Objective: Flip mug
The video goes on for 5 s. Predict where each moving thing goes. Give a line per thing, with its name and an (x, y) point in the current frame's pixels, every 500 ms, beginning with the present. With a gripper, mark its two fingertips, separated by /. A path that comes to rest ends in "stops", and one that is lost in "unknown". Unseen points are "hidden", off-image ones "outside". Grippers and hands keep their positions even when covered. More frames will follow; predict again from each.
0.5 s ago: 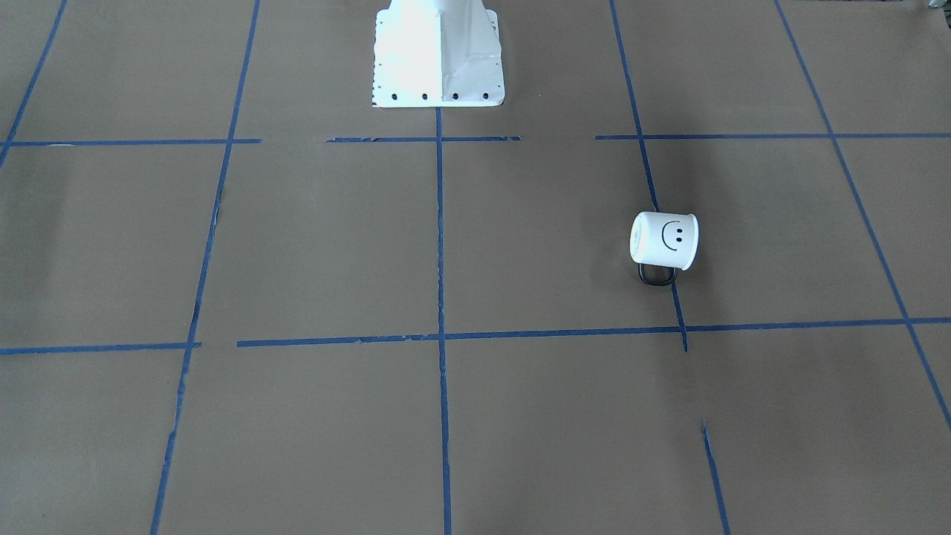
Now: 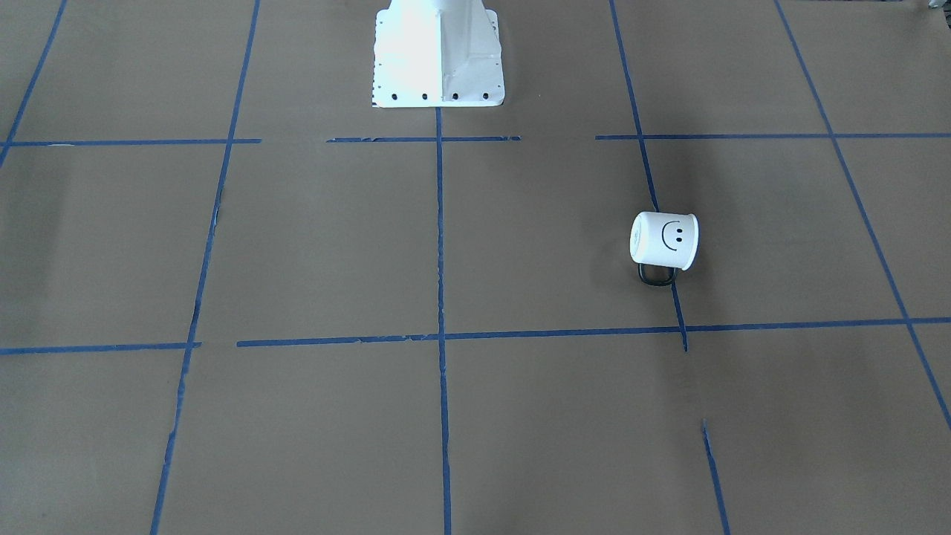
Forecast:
white smiley mug with black handle: (663, 242) (663, 242) (663, 242) (663, 242) (663, 242) (663, 242) (663, 242) (658, 242) (650, 241) (624, 241) (586, 245)
robot's left gripper: outside outside/(927, 227) (844, 254)/(792, 237) (770, 255)/(725, 244) (736, 262)/(697, 249) (715, 247)/(685, 226) (697, 237)/(673, 211) (668, 240)/(648, 215) (647, 233)/(635, 215) (623, 221)/(622, 220) (578, 232)/(576, 231)

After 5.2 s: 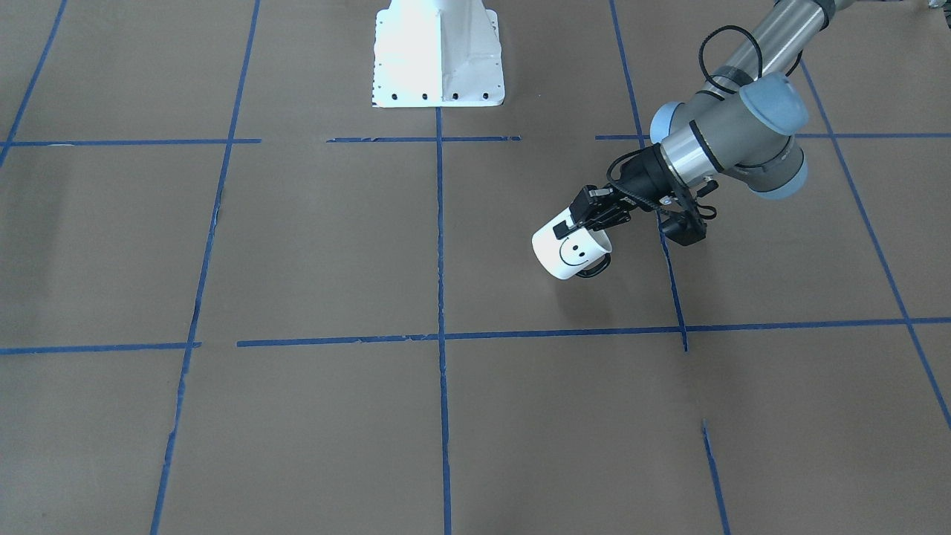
white smiley mug with black handle: (571, 247) (512, 258) (457, 266) (444, 254) (434, 244) stops
robot's left gripper: (559, 235)/(557, 234) (488, 247)/(485, 247) (437, 254)/(434, 255) (420, 243)/(417, 243) (426, 239)/(401, 239) (499, 216)/(439, 215) (777, 250)/(708, 238) outside outside stops

